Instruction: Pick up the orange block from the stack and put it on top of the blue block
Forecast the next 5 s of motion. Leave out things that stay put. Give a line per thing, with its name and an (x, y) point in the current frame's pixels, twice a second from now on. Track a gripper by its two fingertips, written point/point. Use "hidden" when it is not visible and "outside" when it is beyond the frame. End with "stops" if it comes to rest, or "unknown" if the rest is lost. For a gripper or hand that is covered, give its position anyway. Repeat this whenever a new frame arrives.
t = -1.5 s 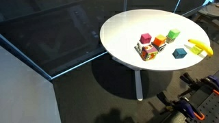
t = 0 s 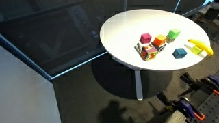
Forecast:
gripper: outside/(211, 20) (204, 3)/(184, 9) (195, 7)/(177, 12) (190, 6)/(176, 12) (186, 9)/(174, 14) (184, 11)/(173, 16) (184, 12)/(172, 17) (178, 19)/(166, 22) (176, 25)/(165, 28) (171, 29)/(160, 33) (170, 34)/(160, 38)

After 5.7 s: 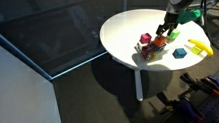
orange block: (160, 40) (160, 40) (160, 40) (160, 40) (160, 40) (160, 40) (167, 39) (174, 40) (181, 41) (183, 45) (183, 47)
gripper: (168, 35)/(158, 39) (167, 36)/(157, 40) (166, 36)/(156, 40) (165, 37)/(156, 41) (164, 38)/(156, 42) (162, 40)/(157, 42) (168, 39)/(163, 41) (177, 37)/(172, 40) (185, 42)/(179, 44) (186, 45)/(180, 47) (186, 47)/(180, 48)

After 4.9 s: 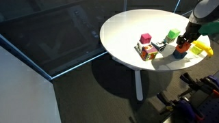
gripper: (186, 47)/(180, 48) (187, 47)/(181, 48) (189, 47)/(182, 48) (189, 47)/(182, 48) (188, 48)/(181, 49) (191, 46)/(178, 48) (189, 45)/(176, 47) (191, 40)/(178, 43) (186, 37)/(175, 41) (175, 39)/(166, 44) (170, 35)/(162, 42)

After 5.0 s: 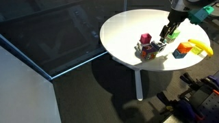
gripper: (170, 35)/(162, 42) (171, 28)/(162, 34) (175, 24)/(165, 29) (181, 17)/(171, 22) (187, 11)/(176, 16) (194, 9)/(182, 15) (202, 8)/(189, 14) (212, 5)/(199, 12) outside/(207, 9) outside/(213, 6) outside/(214, 6)

